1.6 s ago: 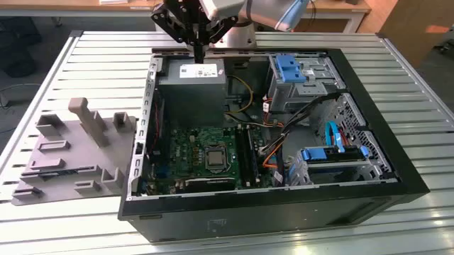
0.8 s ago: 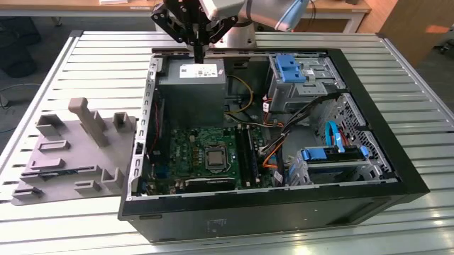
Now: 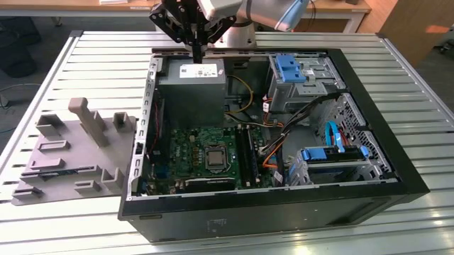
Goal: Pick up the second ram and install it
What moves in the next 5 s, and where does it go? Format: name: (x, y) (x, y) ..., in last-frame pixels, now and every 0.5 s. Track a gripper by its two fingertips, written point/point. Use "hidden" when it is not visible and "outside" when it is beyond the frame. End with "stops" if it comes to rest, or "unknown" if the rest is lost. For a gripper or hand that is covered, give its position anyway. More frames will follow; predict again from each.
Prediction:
gripper: (199, 63)/(198, 63) (193, 63)/(193, 63) (187, 63)/(186, 63) (179, 63)/(179, 63) (173, 64)/(173, 64) (166, 64)/(166, 64) (159, 64)/(159, 64) (153, 64)/(152, 64) (146, 65)/(145, 65) (140, 65)/(140, 65) (137, 66)/(136, 66)

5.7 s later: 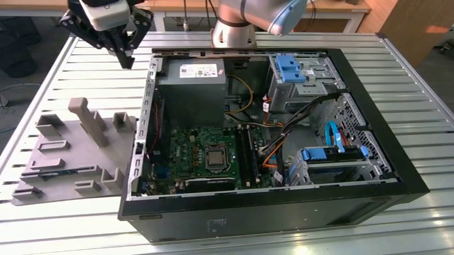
gripper: (131, 70)/(130, 70) (128, 74)/(128, 74) (125, 79)/(124, 79) (122, 84)/(121, 84) (117, 88)/(117, 88) (111, 93)/(111, 93) (105, 98)/(104, 98) (96, 102)/(96, 102) (88, 106)/(87, 106) (81, 111)/(81, 111) (74, 116)/(73, 116)

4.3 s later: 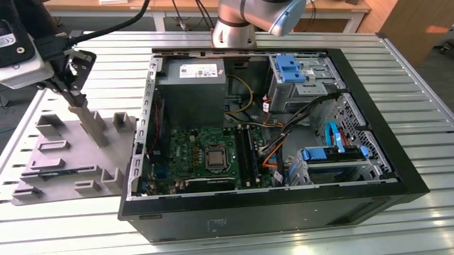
gripper: (84, 109)/(83, 109) (77, 114)/(76, 114) (69, 119)/(69, 119) (64, 123)/(64, 123) (62, 128)/(62, 128) (60, 131)/(60, 131) (57, 134)/(56, 134) (53, 137)/(53, 137) (51, 140)/(51, 140) (49, 142)/(49, 142) (47, 143)/(46, 143)

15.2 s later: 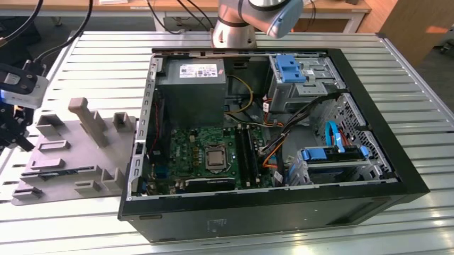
gripper: (34, 155)/(33, 155) (33, 156)/(33, 156) (33, 157)/(33, 157) (33, 158)/(32, 158) (32, 159)/(32, 159) (33, 160)/(32, 160) (34, 160)/(34, 160) (37, 161)/(36, 162) (40, 162)/(40, 162) (45, 162)/(45, 162) (51, 164)/(51, 164)

